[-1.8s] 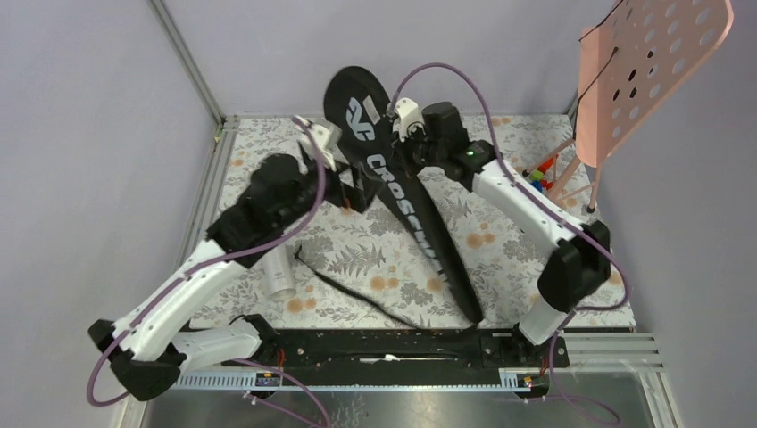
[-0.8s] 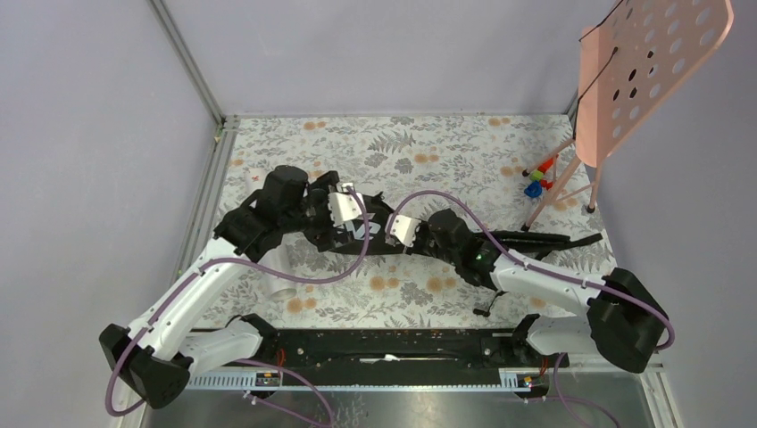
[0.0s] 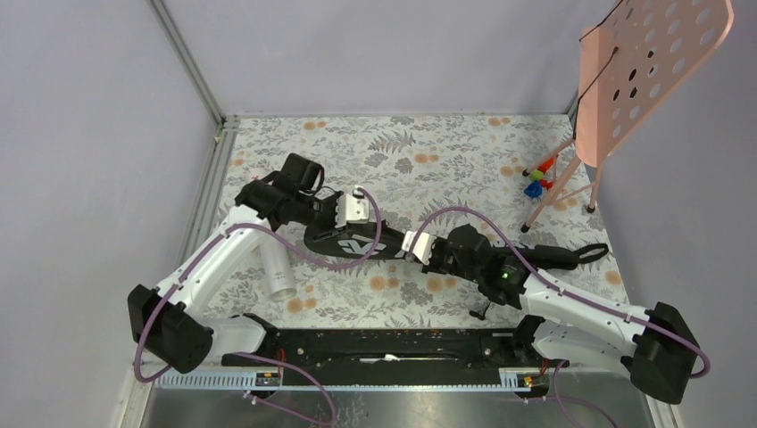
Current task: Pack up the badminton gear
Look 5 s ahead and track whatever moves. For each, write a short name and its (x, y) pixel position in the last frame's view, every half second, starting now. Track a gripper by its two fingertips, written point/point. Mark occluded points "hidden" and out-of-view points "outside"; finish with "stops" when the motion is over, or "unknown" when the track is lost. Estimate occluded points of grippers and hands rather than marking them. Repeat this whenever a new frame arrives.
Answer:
robot's left gripper: (348, 227)/(348, 235) (344, 241)/(343, 243) (344, 242)/(344, 244) (344, 242)/(343, 245) (344, 243)/(344, 245) (345, 242)/(344, 245) stops
robot's right gripper: (417, 248)/(418, 247) (395, 255)/(405, 232) (377, 248)/(383, 233) (374, 242)/(376, 236) (376, 244)/(378, 239) (375, 242)/(377, 238) (381, 243)/(382, 240) (400, 256)/(400, 256) (393, 268)/(399, 253) (379, 250)/(384, 235) (374, 249)/(380, 232)

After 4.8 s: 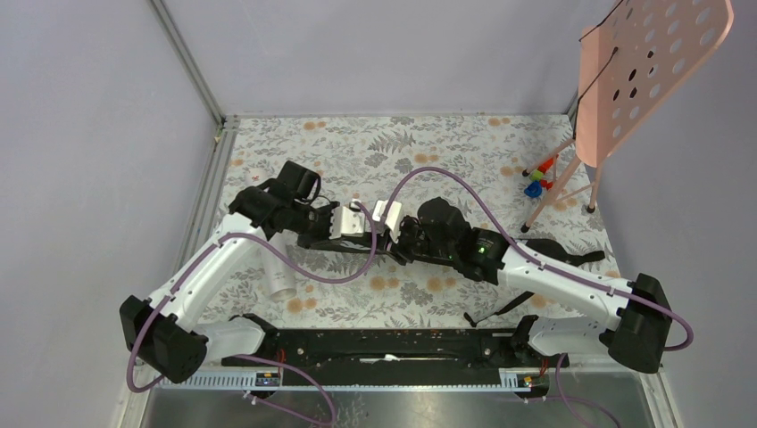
black Crossway racket bag: (423, 247) (423, 247) (423, 247) (425, 248) (424, 246) (412, 236) (401, 226) (395, 221) (392, 218) (384, 217) (375, 217)
pink perforated music stand: (621, 100) (621, 100) (621, 100) (621, 100) (621, 100) (621, 100) (615, 98) (603, 92) (611, 92) stops
robot's left gripper: (341, 238)/(341, 241) (341, 238)/(341, 240) (341, 237)/(341, 240) (345, 237)/(345, 240) (345, 235)/(345, 238) (323, 226)/(323, 229) (308, 224)/(309, 226) (300, 224)/(300, 227) (296, 225)/(296, 228) (308, 216)/(308, 219) (313, 218)/(313, 221)
robot's right gripper: (376, 248)/(381, 233) (374, 249)/(380, 231) (377, 239)/(379, 233) (384, 241)/(385, 238) (390, 244)/(391, 241) (450, 247)/(452, 246) (514, 228)/(517, 227) (553, 229)/(555, 229) (551, 212)/(567, 210) (469, 243)/(496, 222) (438, 240)/(450, 209)

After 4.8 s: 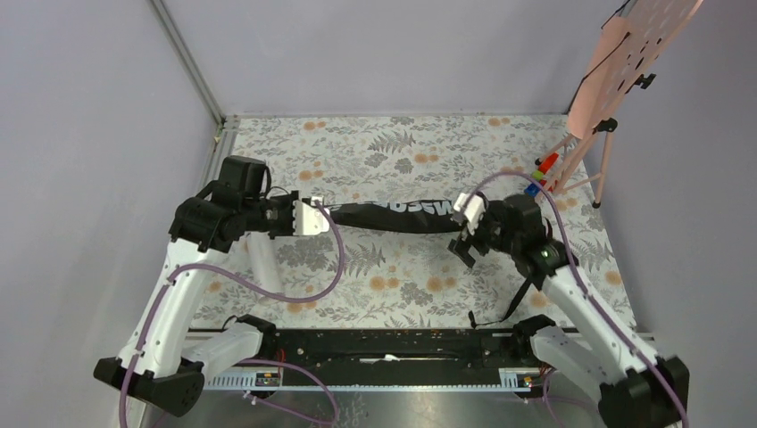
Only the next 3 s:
black Crossway racket bag: (378, 216) (368, 217) (354, 162) (341, 175) (303, 207) (297, 216) (297, 216)
white shuttlecock tube: (259, 238) (259, 238) (259, 238) (259, 238) (253, 239) (242, 242) (240, 242)
robot's left gripper: (312, 216)/(312, 219) (314, 207)/(315, 223) (232, 85)/(283, 95) (268, 170)/(303, 161) (272, 190)/(305, 177) (274, 192)/(307, 179) (288, 204)/(321, 194)
robot's right gripper: (448, 248)/(464, 217) (426, 221)/(426, 220) (414, 200)/(414, 200) (352, 200)/(352, 200) (299, 224)/(299, 224) (316, 217)/(342, 214) (428, 227)/(459, 224)

